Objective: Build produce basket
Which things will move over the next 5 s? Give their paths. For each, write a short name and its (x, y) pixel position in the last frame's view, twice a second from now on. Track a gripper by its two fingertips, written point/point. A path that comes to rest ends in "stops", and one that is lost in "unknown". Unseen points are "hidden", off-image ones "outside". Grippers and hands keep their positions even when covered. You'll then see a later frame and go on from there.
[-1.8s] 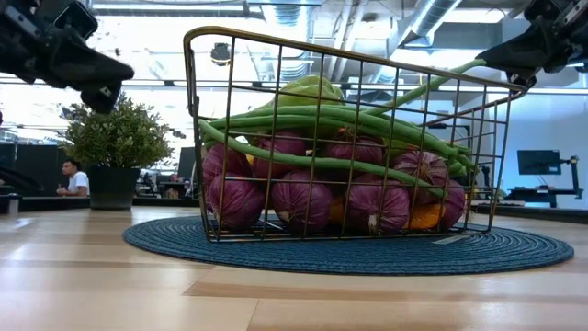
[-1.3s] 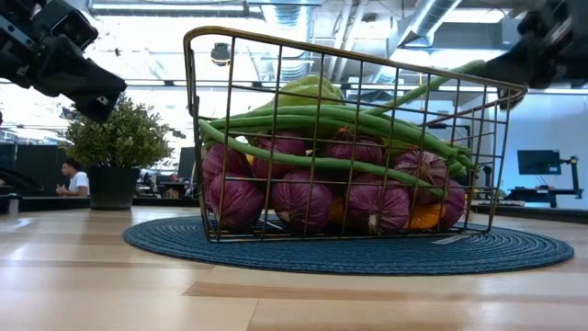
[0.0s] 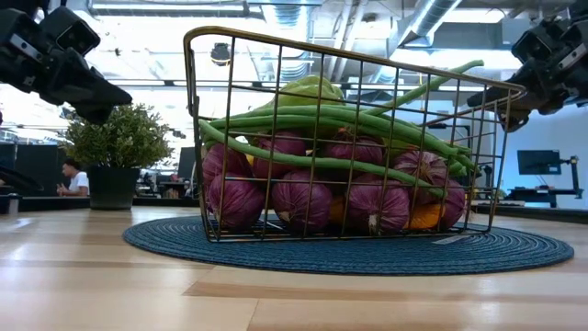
robot's left gripper: (129, 99)/(129, 99) (134, 102)/(134, 102) (131, 108)/(131, 108) (115, 94)/(115, 94) (124, 90)/(124, 90) (130, 94)/(130, 94) stops

